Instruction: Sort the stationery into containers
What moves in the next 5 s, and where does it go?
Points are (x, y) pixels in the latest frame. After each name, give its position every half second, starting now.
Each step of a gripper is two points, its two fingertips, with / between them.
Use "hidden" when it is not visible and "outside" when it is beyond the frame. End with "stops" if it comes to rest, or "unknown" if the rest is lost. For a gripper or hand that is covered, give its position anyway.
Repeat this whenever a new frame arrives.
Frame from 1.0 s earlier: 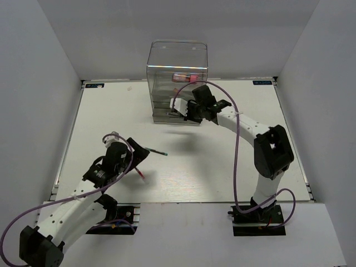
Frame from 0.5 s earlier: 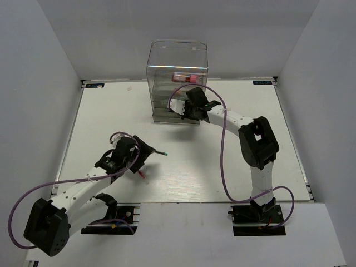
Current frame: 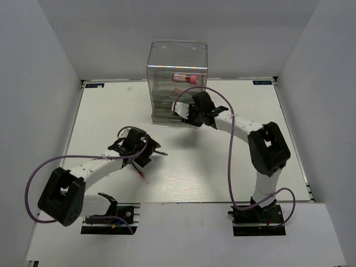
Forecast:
green pen: (156, 151) (156, 151) (156, 151) (159, 147) (167, 127) (176, 117) (179, 117) stops
robot's left gripper: (151, 159)/(159, 146) (152, 156)/(160, 146) (154, 154)/(159, 147) (157, 151)/(158, 150) (169, 122)/(170, 121) (176, 118)/(176, 117) (178, 115)/(180, 108) (175, 118)/(179, 109) (142, 161)/(154, 148) (135, 169)/(143, 160) (137, 170)/(142, 166)
robot's right gripper: (191, 121)/(192, 115) (199, 123)/(209, 107) (200, 125)/(211, 110) (201, 126)/(213, 111) (210, 118)/(210, 118) (210, 119)/(211, 118) (209, 121)/(211, 119) (202, 130)/(210, 118) (202, 134)/(204, 130) (206, 130)/(208, 127) (208, 129)/(210, 126)

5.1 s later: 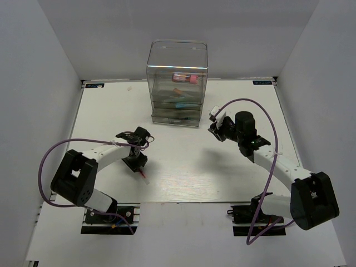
red pen: (140, 172) (152, 154) (171, 124) (178, 115) (180, 117) (181, 117) (181, 117) hidden hidden hidden hidden
clear plastic bottom drawer: (176, 114) (176, 114) (176, 114) (176, 114) (176, 114) (176, 114) (177, 113) (177, 109) (177, 105) stops
robot's left gripper: (138, 170)/(142, 166) (148, 162)/(149, 162) (172, 120)/(173, 119) (176, 111)/(177, 110) (175, 117)/(178, 107) (153, 130)/(166, 122) (113, 140)/(132, 140) (107, 142)/(127, 142) (106, 142)/(126, 142) (106, 142)/(126, 142) (116, 140)/(135, 141)
robot's right gripper: (208, 129)/(210, 125) (205, 133)/(214, 121) (206, 132)/(212, 123) (208, 131)/(214, 122) (208, 131)/(214, 122) (200, 142)/(200, 141) (183, 128)/(183, 127) (189, 117)/(189, 116) (191, 114)/(191, 113) (191, 113)/(192, 111) (185, 131)/(191, 117)

